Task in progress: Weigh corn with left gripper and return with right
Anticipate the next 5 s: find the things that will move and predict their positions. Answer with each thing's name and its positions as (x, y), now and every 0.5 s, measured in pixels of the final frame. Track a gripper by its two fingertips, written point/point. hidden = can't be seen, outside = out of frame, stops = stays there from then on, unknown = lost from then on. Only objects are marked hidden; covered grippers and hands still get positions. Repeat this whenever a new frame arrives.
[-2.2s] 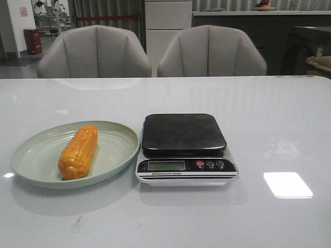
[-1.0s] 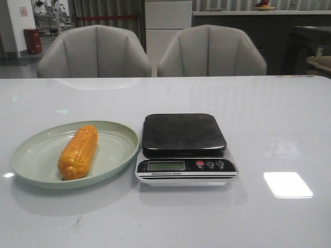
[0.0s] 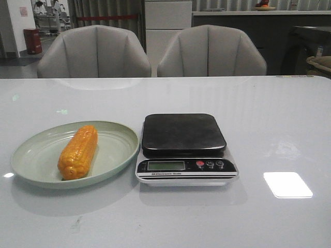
orange corn cob: (78, 152) (78, 152) (78, 152) (78, 153) (87, 146) (137, 109) (176, 116) (184, 125) stops
robot's left gripper: outside outside (4, 88)/(48, 86) (64, 146)/(103, 147) (81, 174)/(103, 175) (145, 120)/(165, 119) (183, 143)/(207, 142) (179, 128)/(210, 127) (118, 60)/(151, 59) outside outside

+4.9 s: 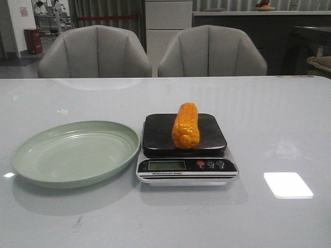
orange corn cob: (186, 127) (186, 127) (186, 127) (186, 127) (186, 127) (186, 127) (186, 127) (186, 127) (185, 127) (166, 123) (97, 114)
robot's right gripper: outside outside outside outside outside outside (207, 49)/(248, 60) (160, 85)/(199, 87) (163, 132)/(197, 133) (155, 142)/(184, 144) (73, 141)/(105, 146)

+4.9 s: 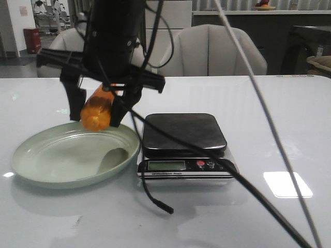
orange corn cob: (99, 108) (80, 150) (76, 155) stops
robot's right gripper: (78, 128)/(109, 133) (55, 165)/(92, 170) (68, 145)/(111, 147) (125, 67)/(164, 71) (257, 52)/(300, 55) outside outside outside outside stops

